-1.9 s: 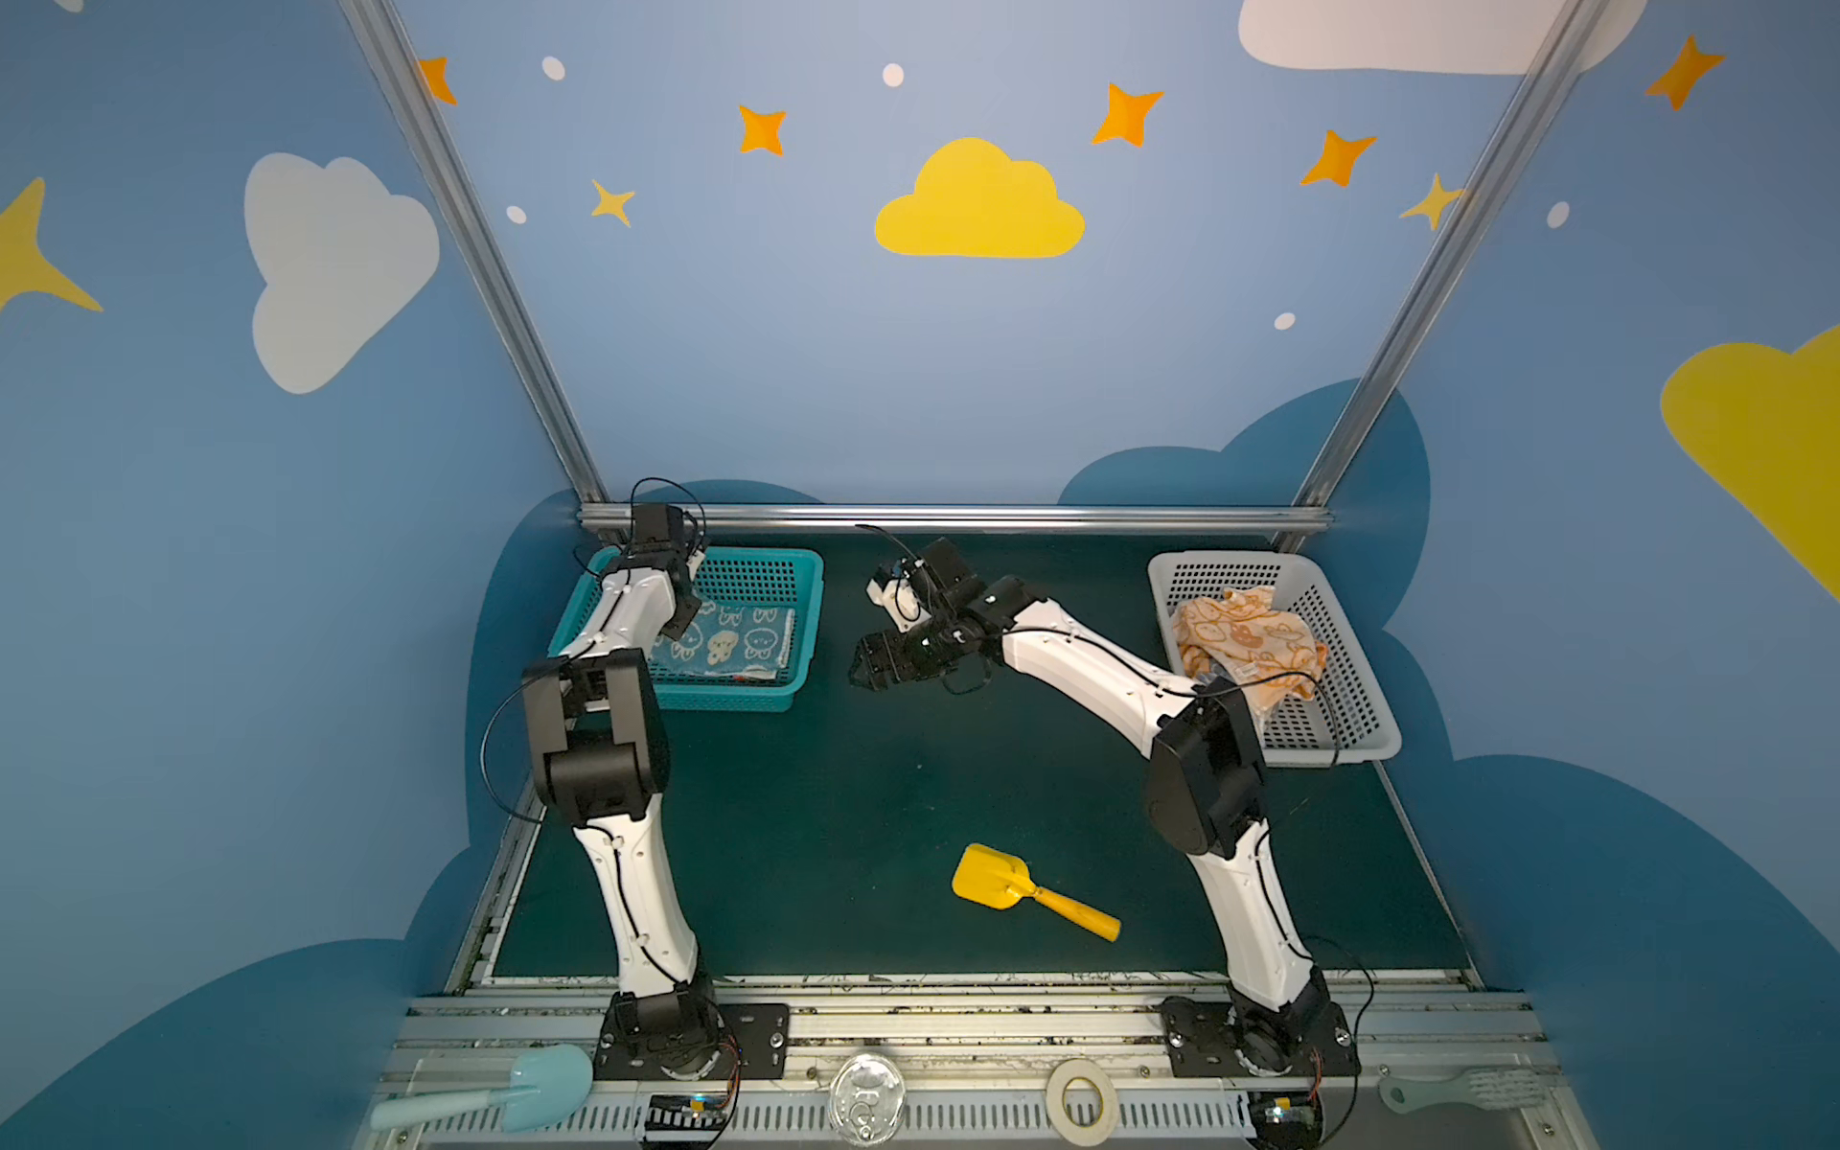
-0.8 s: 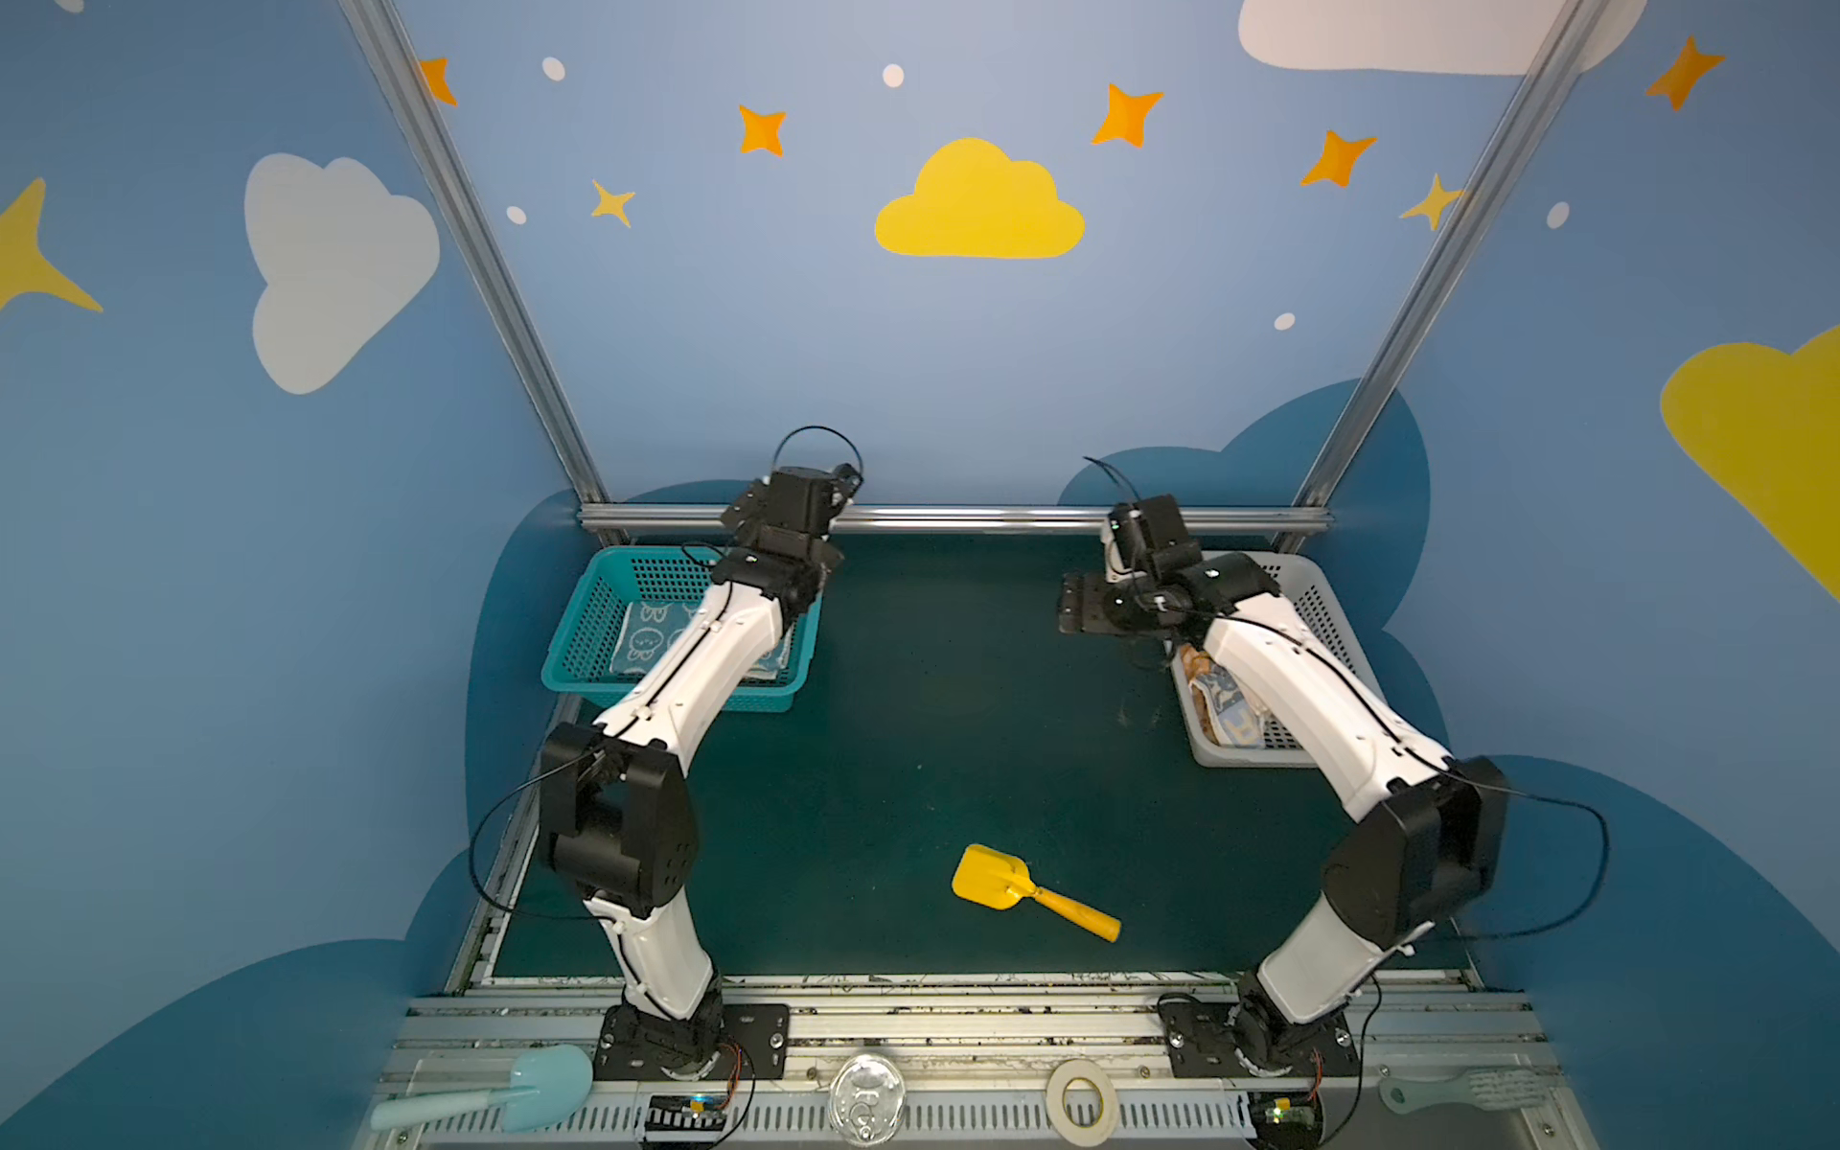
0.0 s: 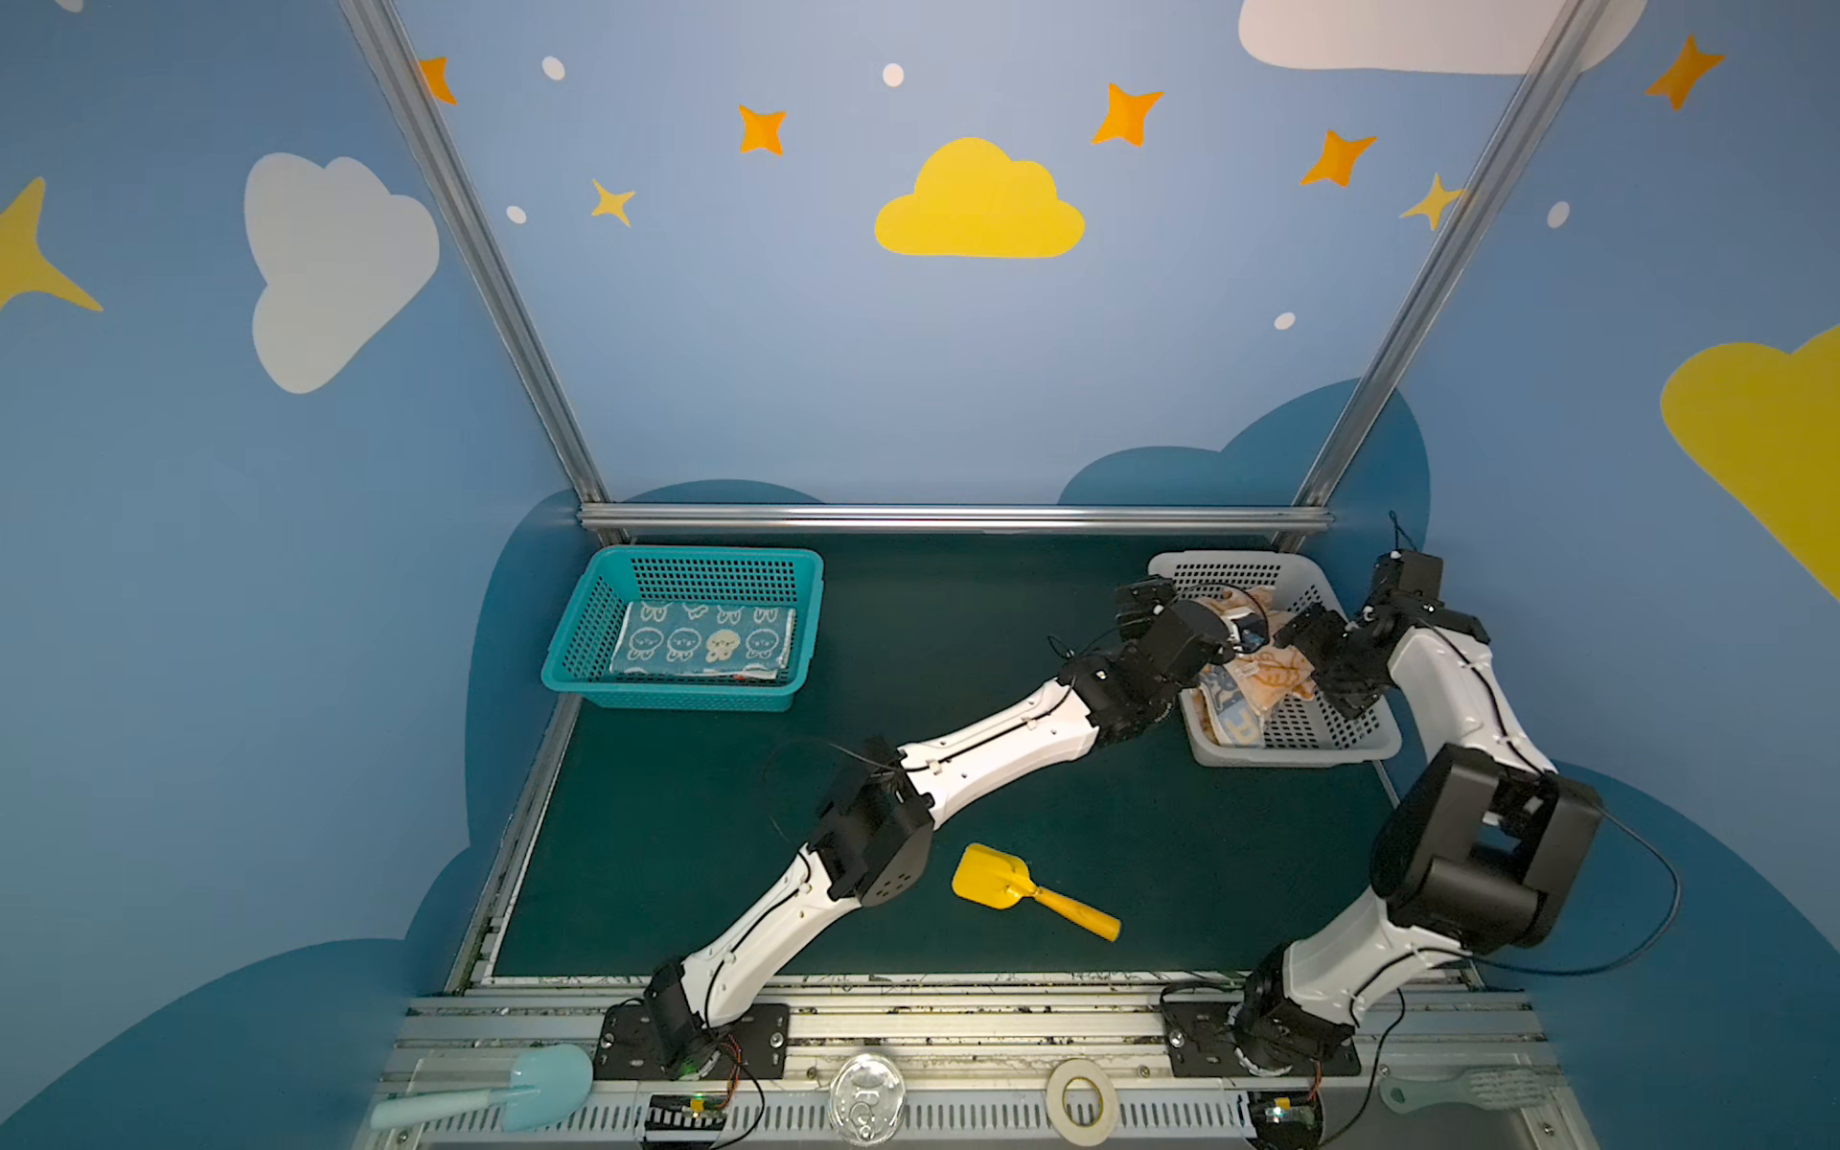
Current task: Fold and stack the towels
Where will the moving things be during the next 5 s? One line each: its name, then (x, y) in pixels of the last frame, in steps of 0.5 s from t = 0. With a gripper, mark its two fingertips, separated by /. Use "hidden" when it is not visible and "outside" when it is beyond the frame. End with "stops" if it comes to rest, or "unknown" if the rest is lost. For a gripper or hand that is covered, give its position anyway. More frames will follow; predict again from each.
orange patterned towel: (1251, 641) (1251, 641) (1254, 647) (1241, 635) (1122, 616) (1056, 672) (1041, 686) (1033, 685) (1030, 686) (1021, 681) (1002, 669)
left gripper: (1219, 638)/(1254, 630) (1225, 638)/(1259, 630) (1213, 632)/(1245, 621) (1084, 618)/(1127, 597) (961, 677)/(978, 631) (898, 704)/(904, 655) (934, 712)/(938, 663) (992, 718)/(992, 669) (998, 725)/(998, 680) (987, 713)/(988, 671) (956, 663)/(957, 625)
right gripper: (1314, 681)/(1282, 635) (1308, 696)/(1285, 653) (1288, 673)/(1271, 638) (1233, 601)/(1220, 581) (1045, 573)/(1042, 551) (971, 638)/(968, 620) (1004, 675)/(1007, 646) (1056, 699)/(1066, 656) (1078, 711)/(1088, 663) (1078, 718)/(1086, 672) (1041, 724)/(1048, 684)

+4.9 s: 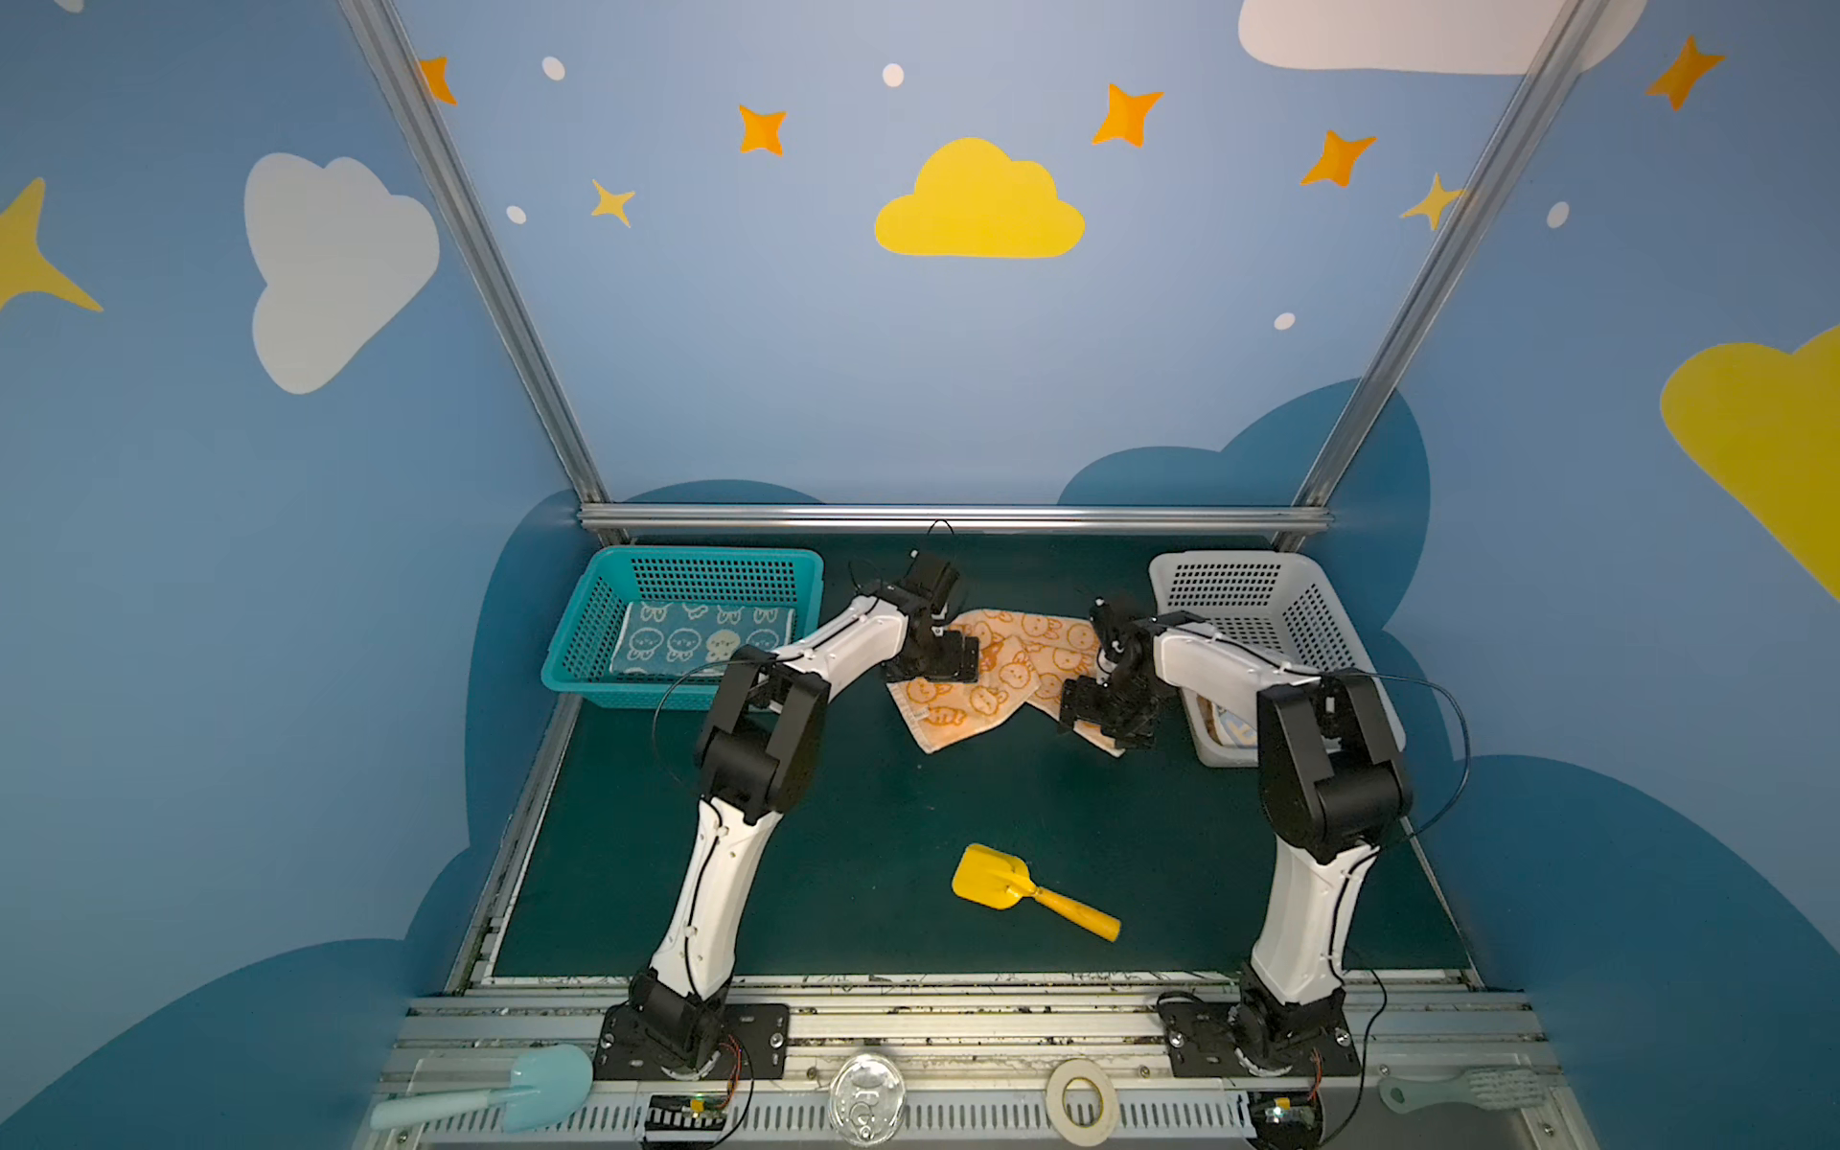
left gripper: (972, 681)/(975, 641) (927, 639)/(925, 603) (914, 650)/(906, 609) (925, 687)/(915, 646) (933, 707)/(923, 665) (950, 721)/(943, 681) (956, 722)/(950, 681) (960, 722)/(955, 682) (960, 725)/(955, 687) (958, 731)/(961, 687) (958, 735)/(965, 699)
right gripper: (1061, 722)/(1070, 681) (1004, 719)/(1009, 678) (980, 693)/(992, 650) (1013, 693)/(1024, 647) (998, 700)/(1009, 654) (1046, 702)/(1060, 658) (1064, 713)/(1076, 675) (1072, 724)/(1079, 691) (1068, 719)/(1070, 700) (1080, 721)/(1077, 707) (1089, 720)/(1083, 705)

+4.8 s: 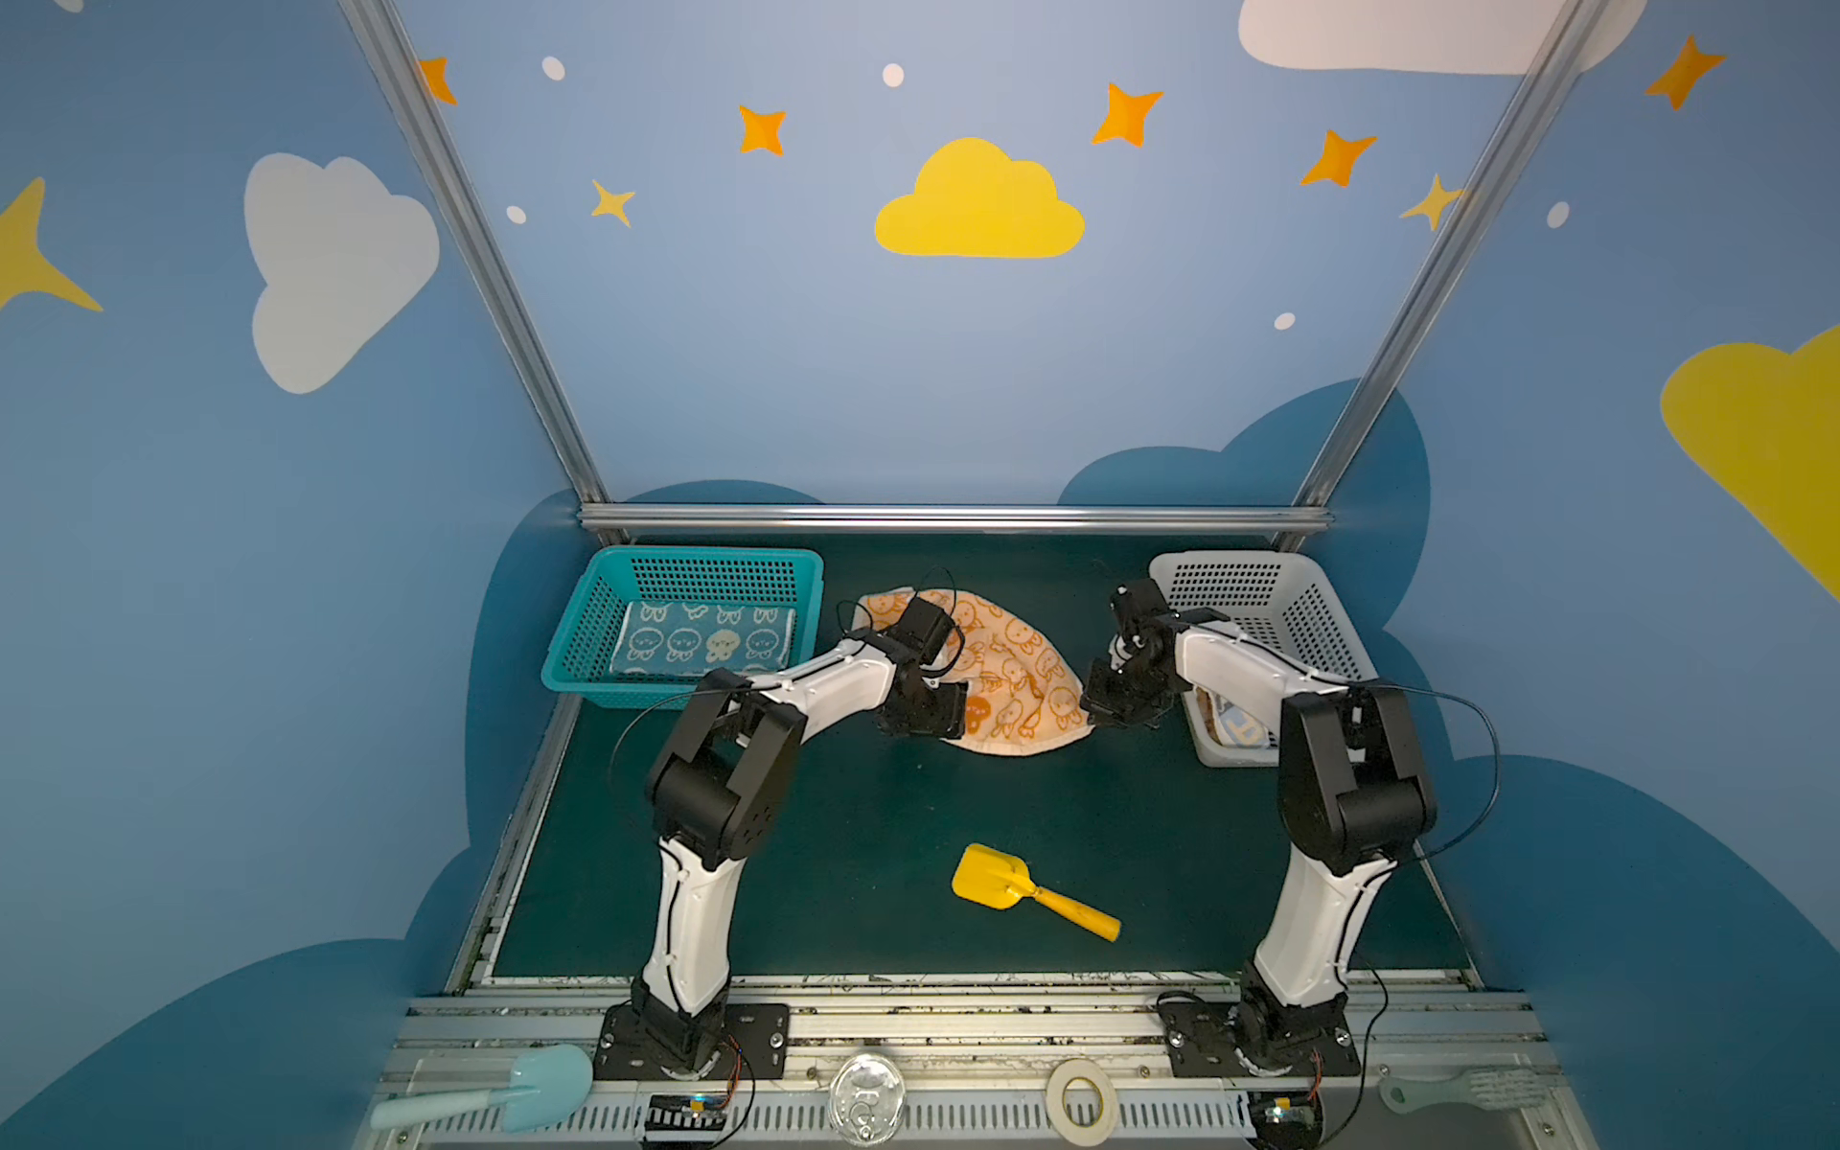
orange patterned towel: (975, 670) (972, 670) (972, 670) (973, 658) (959, 574) (968, 551) (975, 592) (981, 633) (983, 658) (981, 673) (980, 685)
left gripper: (960, 733)/(966, 687) (955, 739)/(963, 722) (949, 736)/(957, 724) (939, 704)/(949, 692) (892, 497)/(892, 485) (881, 444)/(881, 433) (891, 477)/(891, 467) (902, 510)/(902, 501) (903, 566)/(903, 557) (898, 636)/(900, 628) (894, 699)/(898, 690)
right gripper: (1090, 719)/(1084, 704) (1087, 722)/(1081, 707) (1087, 722)/(1081, 707) (1093, 686)/(1088, 674) (1105, 527)/(1105, 516) (1111, 478)/(1111, 467) (1101, 503)/(1101, 492) (1091, 528)/(1091, 516) (1083, 579)/(1084, 568) (1077, 649)/(1079, 637) (1071, 709)/(1074, 697)

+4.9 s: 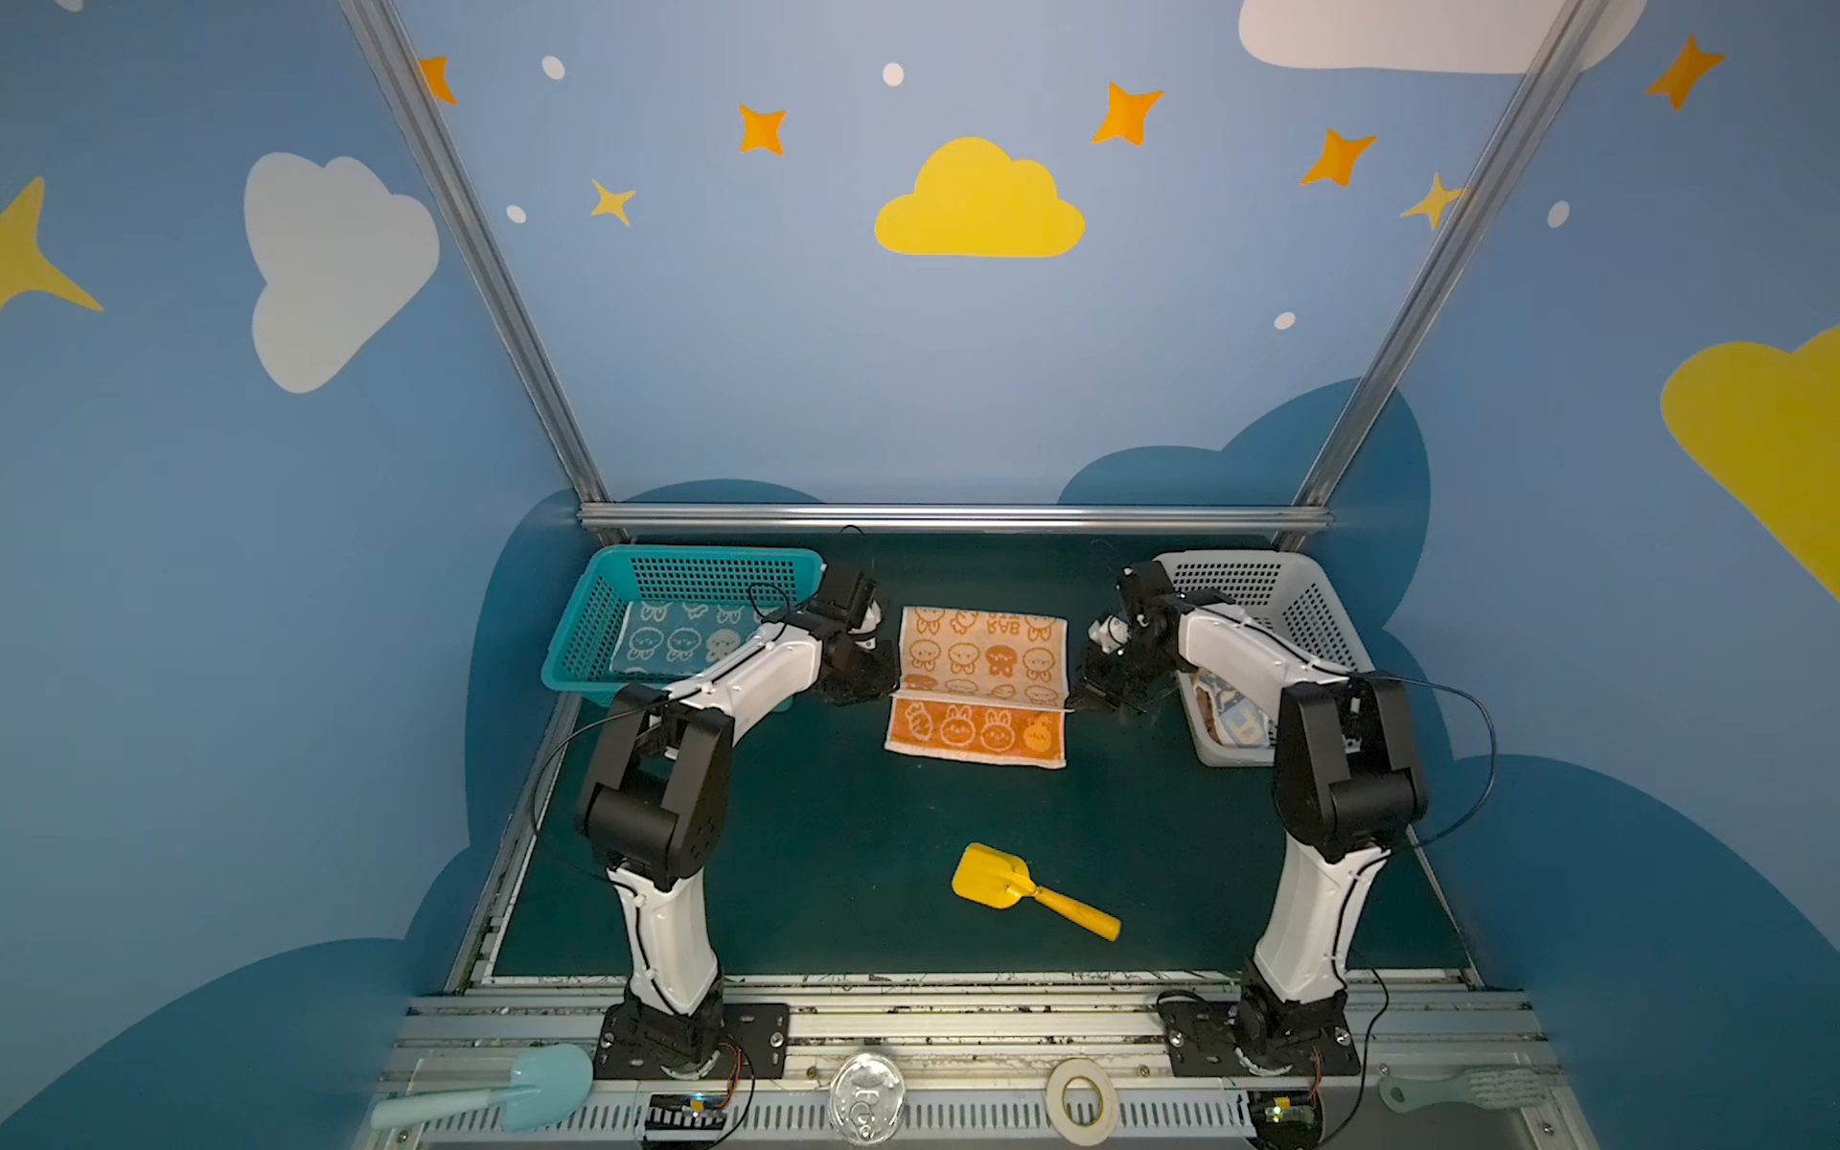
left gripper: (894, 693)/(897, 684) (896, 722)/(900, 713) (898, 737)/(905, 728) (908, 704)/(914, 695) (905, 735)/(912, 724) (904, 753)/(913, 742) (910, 753)/(917, 739) (935, 732)/(936, 691) (952, 700)/(942, 662) stops
right gripper: (1072, 704)/(1075, 693) (1064, 725)/(1067, 714) (1058, 735)/(1061, 723) (1069, 708)/(1072, 697) (1068, 724)/(1071, 712) (1068, 738)/(1070, 725) (1076, 746)/(1063, 732) (1105, 738)/(1056, 724) (1096, 720)/(1039, 700) (1090, 727)/(1030, 701) (1094, 740)/(1036, 712)

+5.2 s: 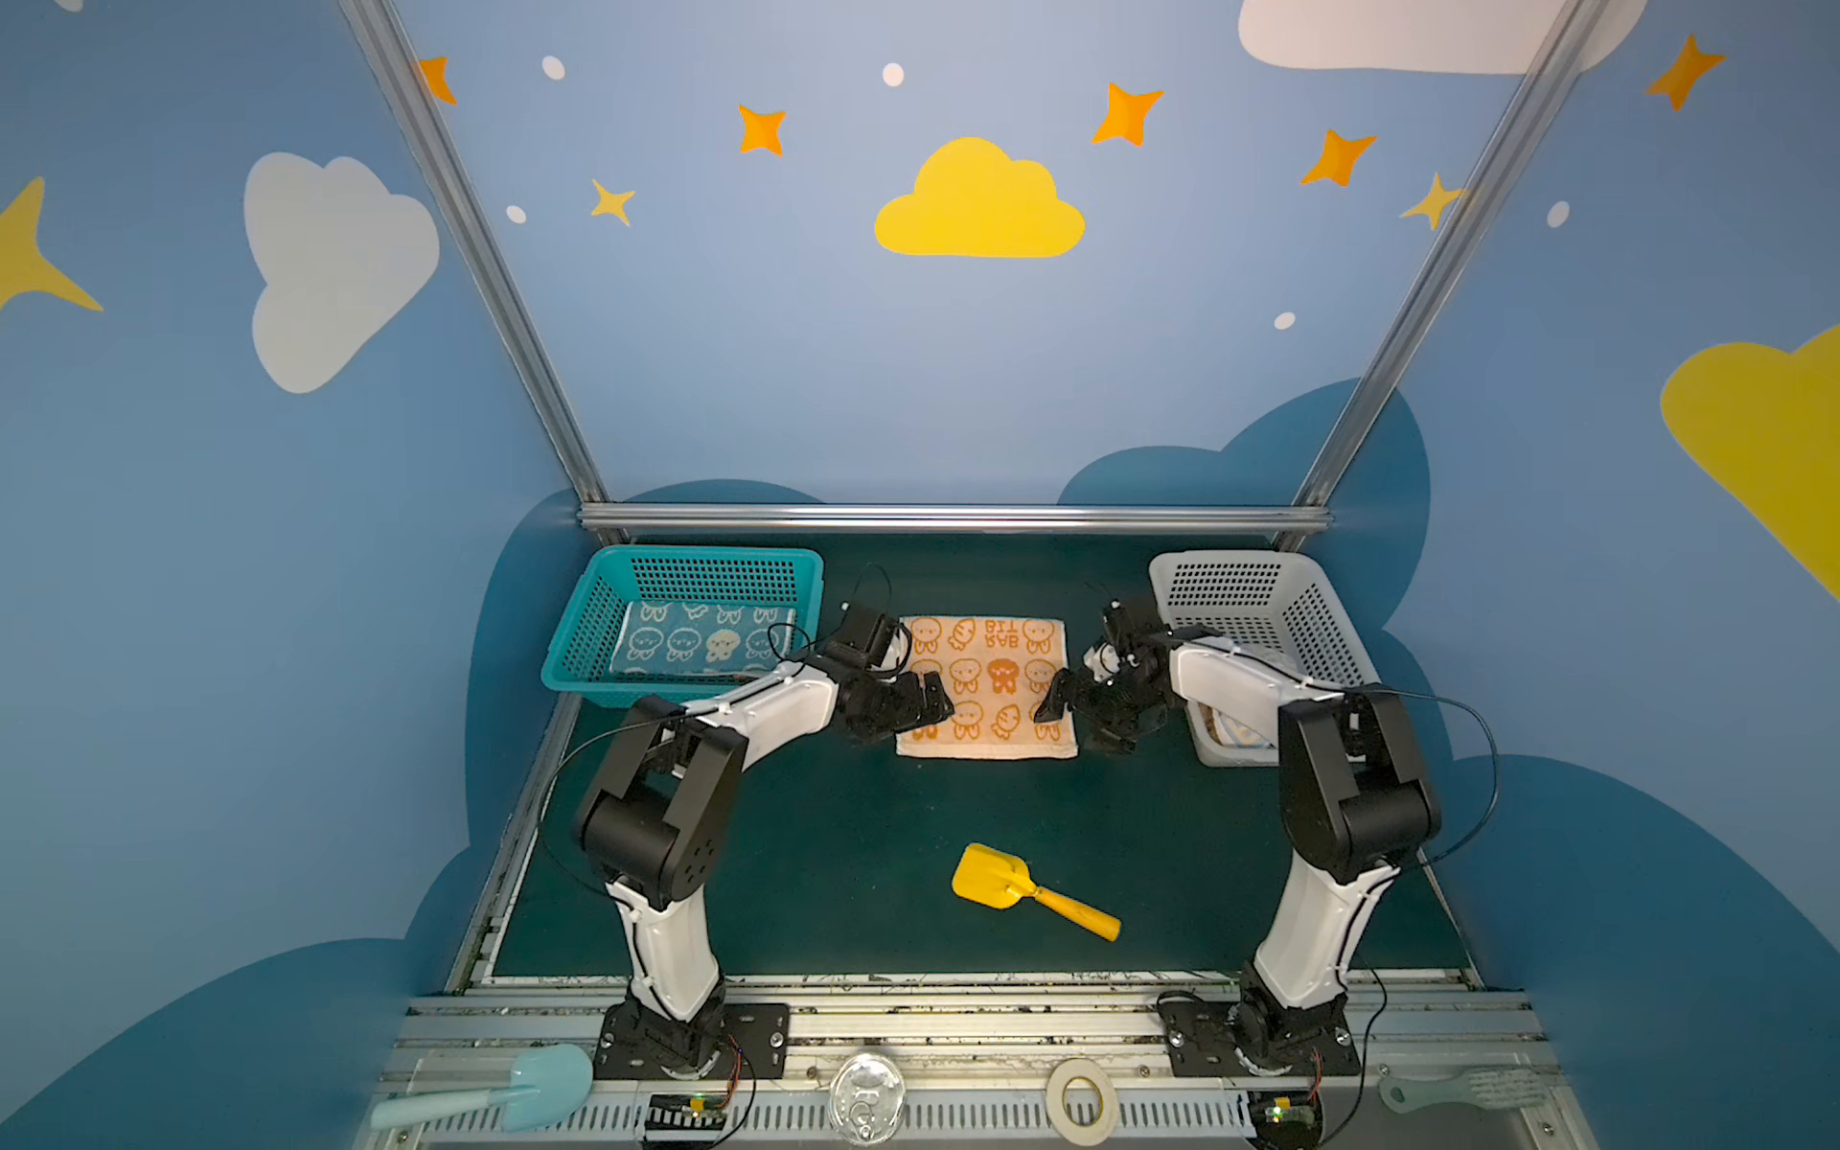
orange patterned towel: (986, 687) (986, 687) (986, 687) (986, 687) (986, 687) (986, 687) (986, 688) (986, 691) (992, 711) stops
left gripper: (949, 713)/(937, 676) (972, 598)/(954, 568) (972, 589)/(952, 563) (964, 593)/(945, 567) (957, 597)/(940, 571) (955, 605)/(938, 579) (963, 641)/(945, 610) (972, 683)/(955, 646) (977, 710)/(960, 678) (969, 708)/(960, 671) (966, 641)/(960, 607)
right gripper: (1095, 745)/(1038, 716) (1082, 636)/(1031, 602) (1044, 630)/(1009, 589) (1056, 626)/(1020, 588) (1070, 624)/(1030, 588) (1086, 624)/(1034, 594) (1068, 653)/(1020, 626) (1044, 690)/(1004, 664) (1053, 725)/(1010, 697) (1071, 729)/(1022, 707) (1093, 664)/(1046, 655)

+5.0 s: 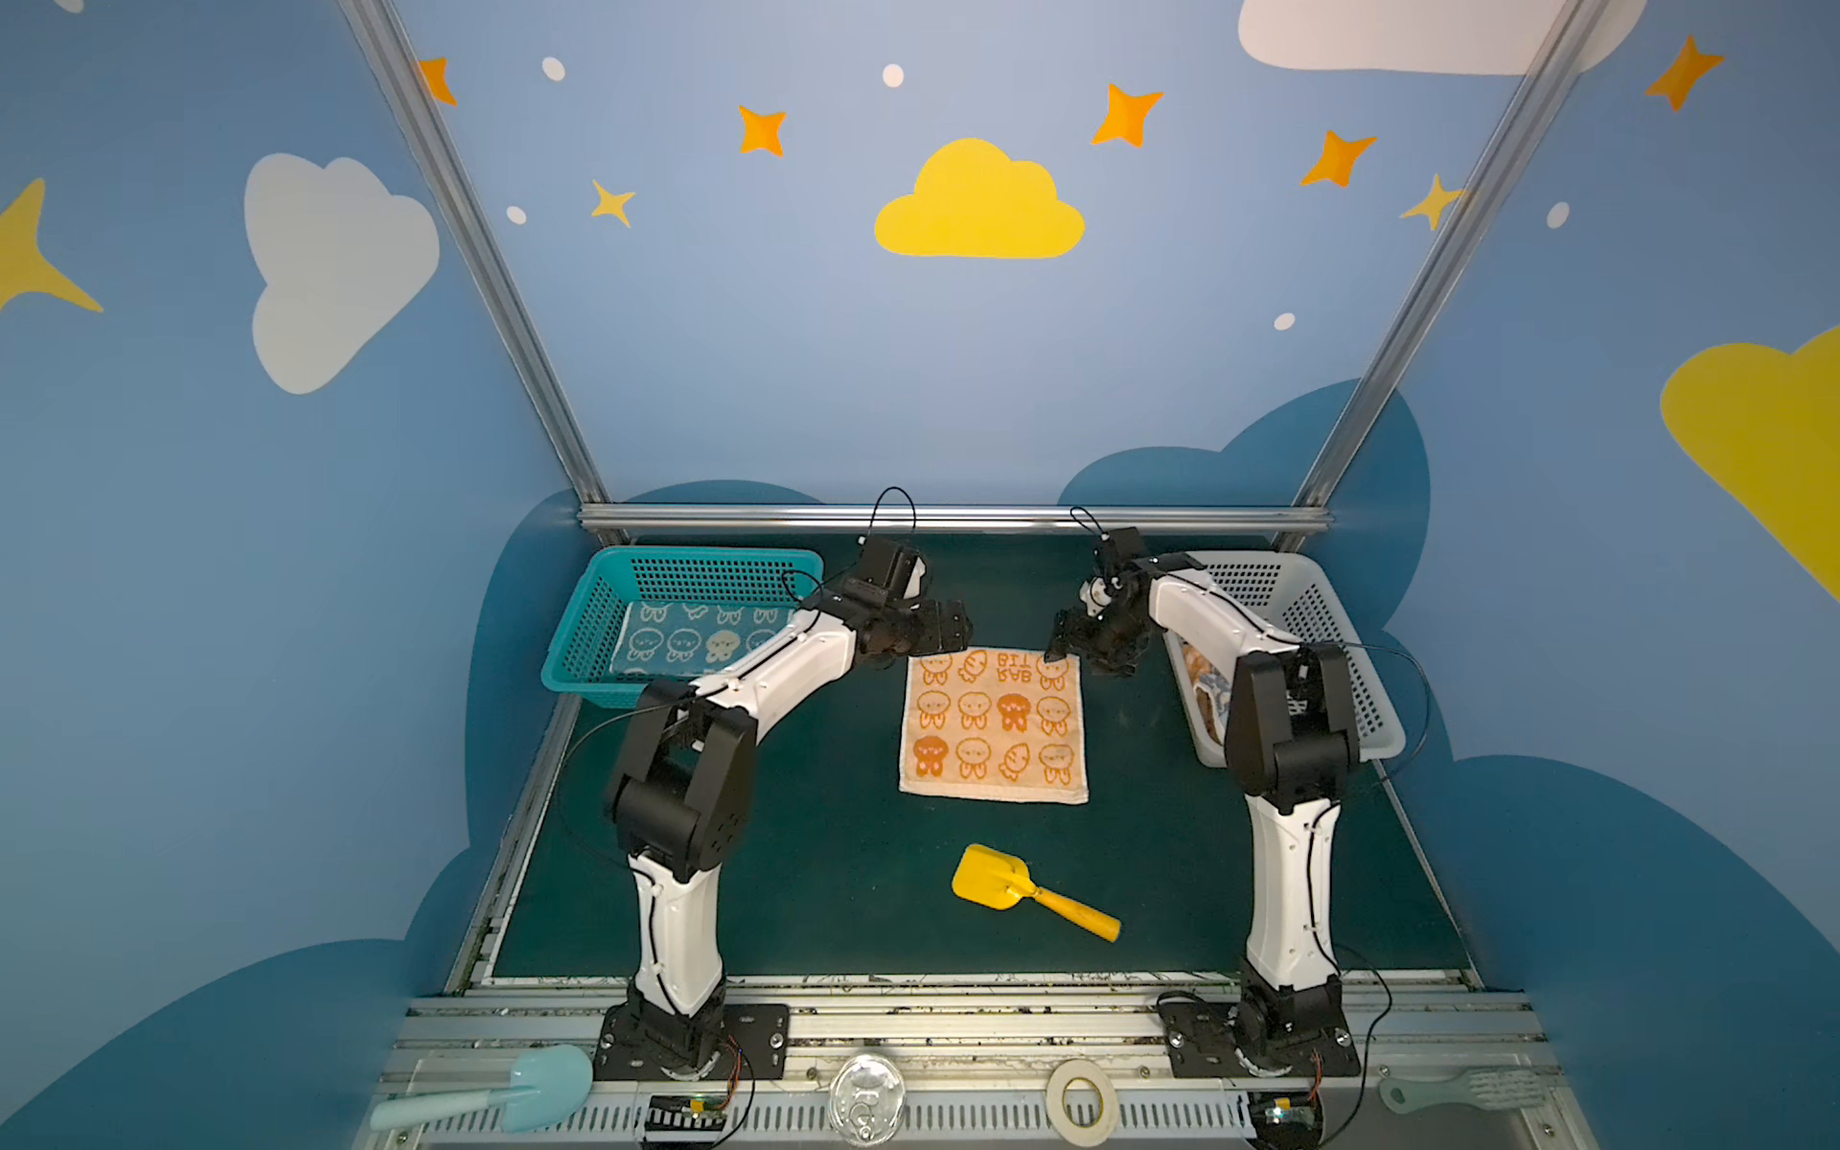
left gripper: (966, 641)/(960, 607) (972, 638)/(966, 607) (966, 641)/(957, 609) (955, 641)/(946, 609) (940, 647)/(931, 615) (923, 658)/(923, 635) (911, 661)/(917, 650) (905, 656)/(914, 645) (902, 649)/(910, 640) (896, 676)/(902, 665) (894, 730)/(900, 719)
right gripper: (1093, 664)/(1046, 655) (1087, 658)/(1064, 650) (1084, 658)/(1070, 650) (1075, 655)/(1061, 647) (1067, 644)/(1058, 635) (1067, 653)/(1058, 644) (1067, 653)/(1058, 644) (1071, 651)/(1063, 643) (1076, 649)/(1071, 641) (1080, 676)/(1079, 667) (1078, 730)/(1081, 719)

